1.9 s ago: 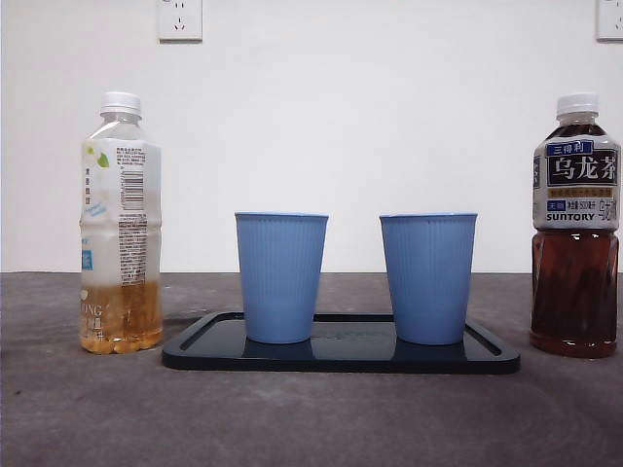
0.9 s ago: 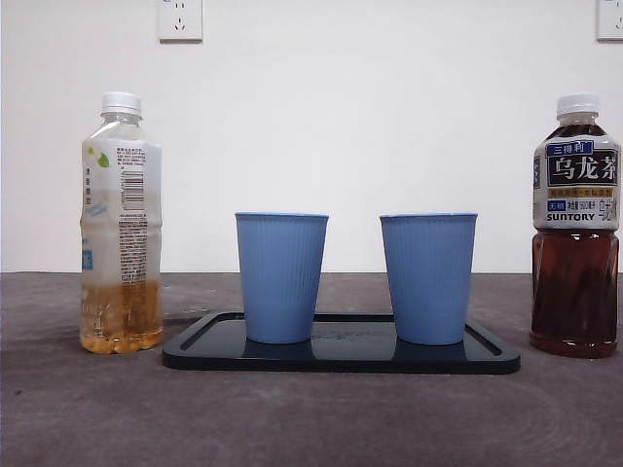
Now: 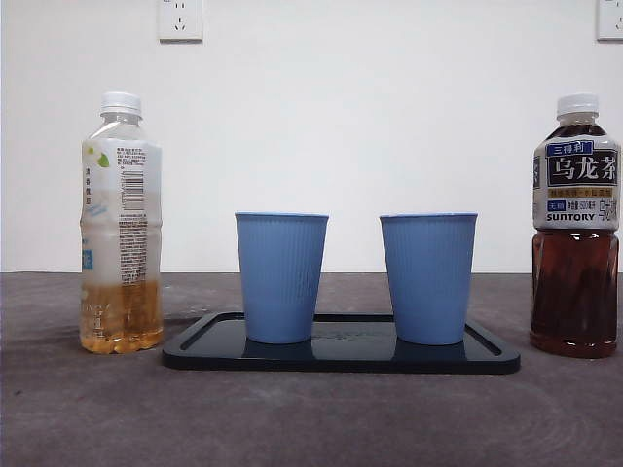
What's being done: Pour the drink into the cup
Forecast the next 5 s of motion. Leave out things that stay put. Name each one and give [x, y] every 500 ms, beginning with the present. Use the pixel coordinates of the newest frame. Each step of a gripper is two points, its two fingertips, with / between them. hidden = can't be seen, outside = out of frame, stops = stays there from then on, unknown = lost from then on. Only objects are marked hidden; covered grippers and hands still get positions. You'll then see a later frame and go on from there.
dark oolong tea bottle: [575, 231] [575, 231] [575, 231] [575, 231] [575, 231] [580, 231] [590, 201] [589, 145] [566, 146] [559, 170] [551, 178]
left gripper: outside outside [5, 9]/[0, 13] [4, 14]/[0, 17] [13, 35]/[2, 41] [23, 27]/[13, 34] [28, 21]/[19, 27] [28, 21]/[19, 27] [28, 21]/[19, 27] [31, 20]/[21, 27] [37, 18]/[27, 25]
right gripper: outside outside outside [545, 143]/[621, 161] [519, 183]/[605, 195] [530, 191]/[604, 198] [538, 168]/[604, 164] [531, 136]/[589, 108] [520, 169]/[563, 126] [529, 211]/[543, 174] [526, 224]/[521, 188]

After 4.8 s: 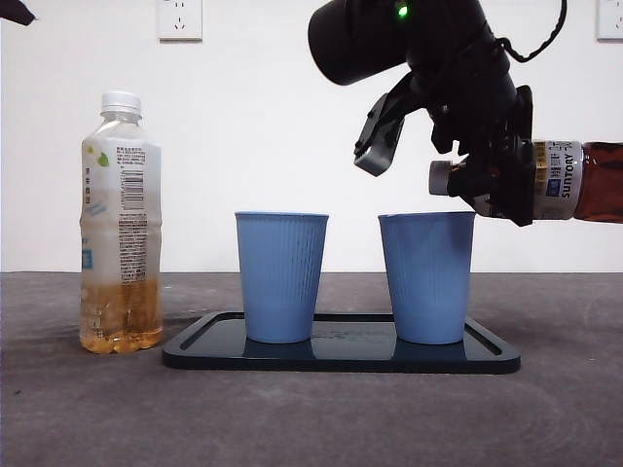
dark oolong tea bottle: [550, 181] [556, 165] [561, 126] [563, 123] [578, 201] [568, 226] stops
left gripper: [36, 18]/[26, 25] [38, 20]/[28, 26] [39, 21]/[29, 28] [38, 21]/[28, 28] [38, 21]/[28, 28] [38, 21]/[28, 28] [38, 21]/[28, 28] [38, 21]/[28, 28] [36, 23]/[26, 29] [81, 113]/[11, 138] [135, 173]/[62, 191]
right gripper: [524, 226]/[521, 190] [532, 210]/[529, 174] [521, 155]/[544, 116] [501, 119]/[561, 87] [526, 172]/[594, 165] [521, 191]/[590, 189] [519, 194]/[589, 192] [514, 170]/[597, 170] [539, 91]/[613, 107] outside outside

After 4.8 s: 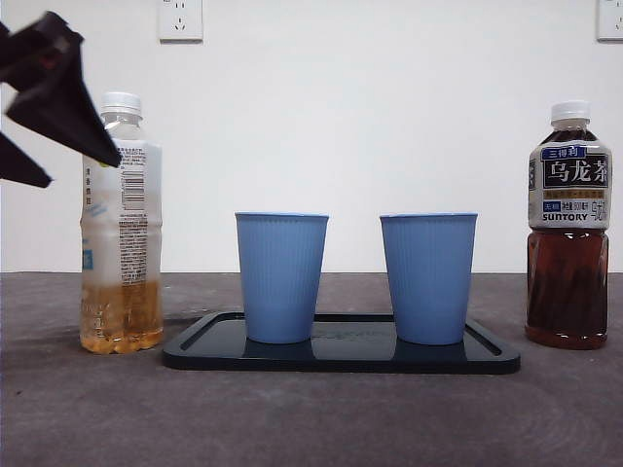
amber tea bottle with white label: [121, 230] [121, 230] [118, 229] [83, 196] [62, 168] [101, 169] [134, 171] [127, 171] [91, 111] [98, 163] [127, 217]
left gripper: [120, 163]/[51, 183] [160, 190]/[82, 206] [162, 203]/[93, 212] [136, 176]/[69, 172] [113, 176]/[64, 144] [140, 193]/[130, 177] [162, 209]/[184, 205] [161, 204]/[196, 203] [141, 117]/[83, 81] [143, 152]/[77, 144] [167, 199]/[102, 198]

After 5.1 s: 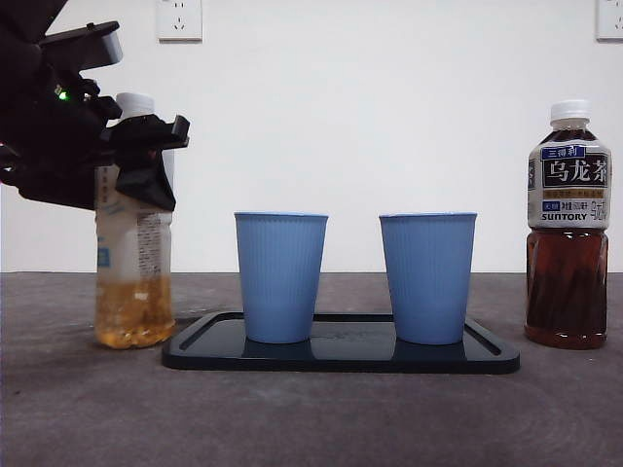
left gripper: [173, 209]/[109, 209] [177, 206]/[107, 208] [182, 176]/[102, 186] outside outside outside outside outside outside outside outside

